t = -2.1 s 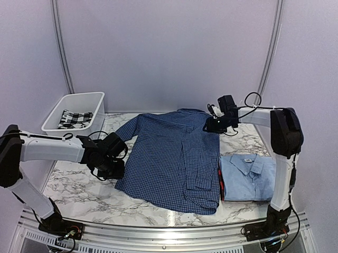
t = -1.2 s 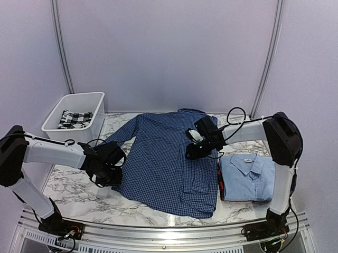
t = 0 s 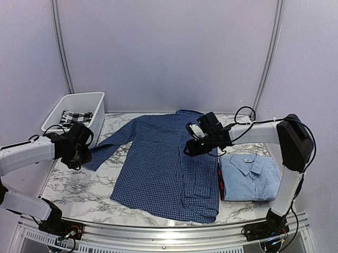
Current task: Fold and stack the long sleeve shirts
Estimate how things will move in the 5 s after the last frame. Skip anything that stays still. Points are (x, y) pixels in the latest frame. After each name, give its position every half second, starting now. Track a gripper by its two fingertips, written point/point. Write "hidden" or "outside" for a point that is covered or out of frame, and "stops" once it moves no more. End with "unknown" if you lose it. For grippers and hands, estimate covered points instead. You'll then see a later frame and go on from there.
robot's left gripper: (79, 161)/(87, 158) (71, 166)/(76, 160) (77, 162)/(82, 156) (81, 158)/(81, 158) (100, 136)/(100, 136) (148, 156)/(153, 157) (131, 149)/(139, 148) (113, 165)/(122, 162) (112, 168)/(120, 165) (111, 175)/(120, 173) (110, 184)/(118, 182)
robot's right gripper: (184, 152)/(190, 151) (182, 152)/(189, 150) (183, 151)/(189, 150) (183, 153)/(190, 151) (183, 152)/(190, 151) (183, 150)/(190, 149) (159, 152)/(168, 147) (144, 169)/(151, 161) (147, 172)/(153, 166) (150, 164)/(150, 164) (147, 151)/(147, 151)

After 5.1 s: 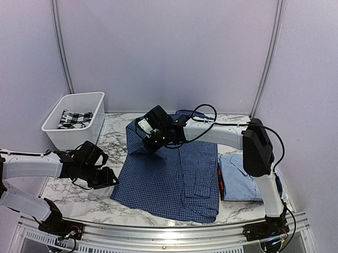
dark blue checked shirt: (171, 167) (172, 164) (173, 163) (176, 163) (181, 163) (186, 162) (187, 161) stops
robot's left gripper: (110, 185)/(118, 183) (110, 190)/(119, 188) (110, 191)/(119, 189) (120, 186)/(123, 186) (138, 180)/(138, 180) (156, 188)/(156, 188) (164, 190)/(164, 190) (165, 192)/(165, 192) (168, 193)/(170, 193) (167, 191)/(174, 193) (161, 188)/(167, 189)
robot's right gripper: (148, 145)/(148, 145) (150, 113)/(150, 113) (166, 86)/(166, 86) (199, 82)/(199, 82) (208, 87)/(208, 87) (223, 92)/(223, 92) (227, 95)/(227, 95) (233, 84)/(233, 84) (232, 87)/(232, 87) (234, 89)/(234, 89) (239, 90)/(239, 90)

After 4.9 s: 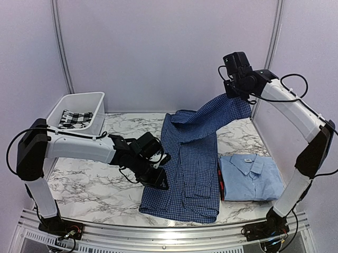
dark blue checked shirt: (190, 161) (190, 163) (190, 164) (190, 164) (190, 164) (190, 164) (190, 162) (191, 161) (191, 161) (188, 166) (185, 169)
robot's left gripper: (162, 188)/(168, 189) (158, 189)/(163, 190) (160, 197)/(166, 199) (165, 201)/(172, 204) (168, 202)/(172, 204) (168, 203)/(170, 204) (169, 202)/(169, 202) (171, 199)/(171, 199) (174, 198)/(174, 198) (170, 197)/(177, 200) (146, 181)/(154, 181)
robot's right gripper: (237, 88)/(237, 88) (247, 104)/(247, 104) (244, 110)/(244, 110) (243, 109)/(243, 109) (242, 109)/(242, 109) (241, 108)/(241, 108) (242, 102)/(242, 102) (245, 95)/(245, 95) (247, 96)/(247, 96) (218, 115)/(218, 115) (165, 168)/(165, 168)

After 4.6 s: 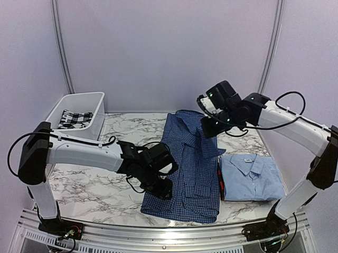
robot's left gripper: (164, 195)/(171, 198) (144, 182)/(152, 182) (149, 183)/(157, 183) (152, 183)/(161, 183) (153, 181)/(162, 180) (153, 179)/(162, 179) (153, 179)/(162, 179) (150, 182)/(159, 181) stops
robot's right gripper: (203, 129)/(203, 129) (159, 178)/(161, 177) (166, 168)/(175, 163) (195, 134)/(204, 134) (180, 115)/(187, 113) (175, 122)/(182, 119) (179, 121)/(179, 121) (177, 120)/(181, 119) (175, 121)/(181, 119) (179, 124)/(180, 123) (178, 122)/(178, 122)

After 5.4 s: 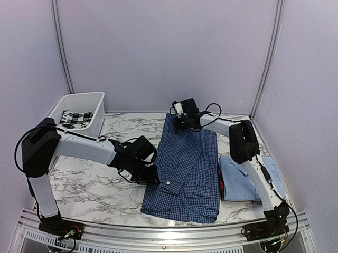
robot's left gripper: (153, 184)/(159, 184) (158, 183)/(158, 183) (161, 182)/(161, 182) (161, 184)/(161, 184) (159, 187)/(159, 187) (154, 188)/(161, 188) (160, 155)/(167, 154) (167, 139)/(171, 138) (167, 141)/(171, 140) (171, 142)/(174, 141) (171, 144)/(171, 144)
robot's right gripper: (176, 123)/(179, 122) (176, 123)/(181, 121) (173, 112)/(183, 110) (180, 117)/(181, 117) (180, 131)/(182, 130) (183, 132)/(186, 132) (180, 122)/(184, 121) (176, 132)/(178, 131) (180, 138)/(183, 138) (182, 139)/(184, 139) (181, 136)/(185, 136)

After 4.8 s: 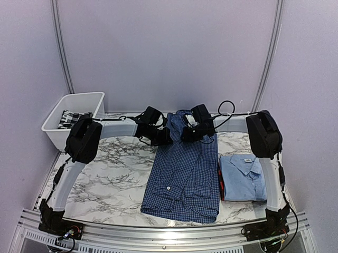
dark blue checked shirt: (184, 169) (184, 169) (184, 169) (184, 169) (184, 169) (182, 169) (170, 165) (166, 164) (165, 164) (165, 164) (165, 167)
robot's left gripper: (172, 143)/(172, 143) (169, 138)/(169, 138) (165, 140)/(169, 139) (158, 134)/(165, 132) (159, 131)/(167, 129) (166, 131)/(167, 130) (143, 132)/(143, 132) (129, 133)/(137, 129) (128, 170)/(136, 167) (132, 196)/(140, 193) (138, 203)/(138, 203)
robot's right gripper: (181, 138)/(184, 138) (181, 133)/(185, 133) (181, 138)/(185, 137) (185, 132)/(192, 132) (198, 133)/(205, 134) (203, 135)/(210, 136) (196, 141)/(205, 141) (190, 161)/(200, 160) (197, 182)/(205, 181) (203, 198)/(211, 197) (200, 209)/(200, 209)

